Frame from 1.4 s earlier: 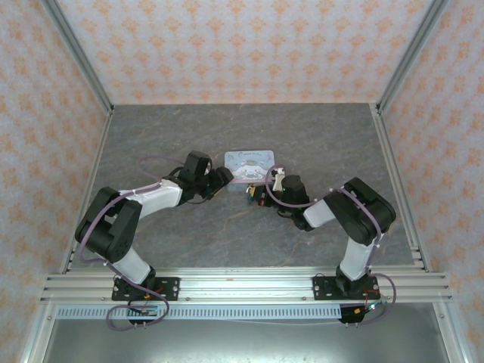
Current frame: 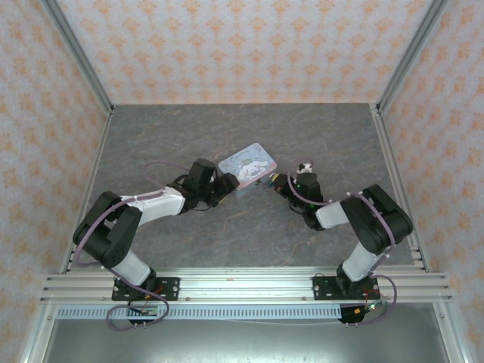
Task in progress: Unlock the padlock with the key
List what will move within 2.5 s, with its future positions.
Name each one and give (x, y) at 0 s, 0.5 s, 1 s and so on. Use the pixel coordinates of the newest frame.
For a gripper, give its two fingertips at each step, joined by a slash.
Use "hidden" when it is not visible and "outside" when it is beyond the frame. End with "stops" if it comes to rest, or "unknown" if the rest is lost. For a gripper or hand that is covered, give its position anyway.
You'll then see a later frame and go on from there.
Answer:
small blue padlock with key: (268, 181) (280, 196) (281, 216) stops
robot's left gripper: (225, 195)/(237, 184) (202, 180)/(219, 169) (187, 181)/(206, 169) (152, 170)/(176, 160) (138, 176)/(166, 171) (138, 176)/(164, 171)
robot's right gripper: (275, 177)/(275, 177) (283, 193)/(283, 193) (276, 201)/(284, 203) (307, 170)/(333, 175) (331, 175)/(356, 182) (326, 165)/(351, 171)

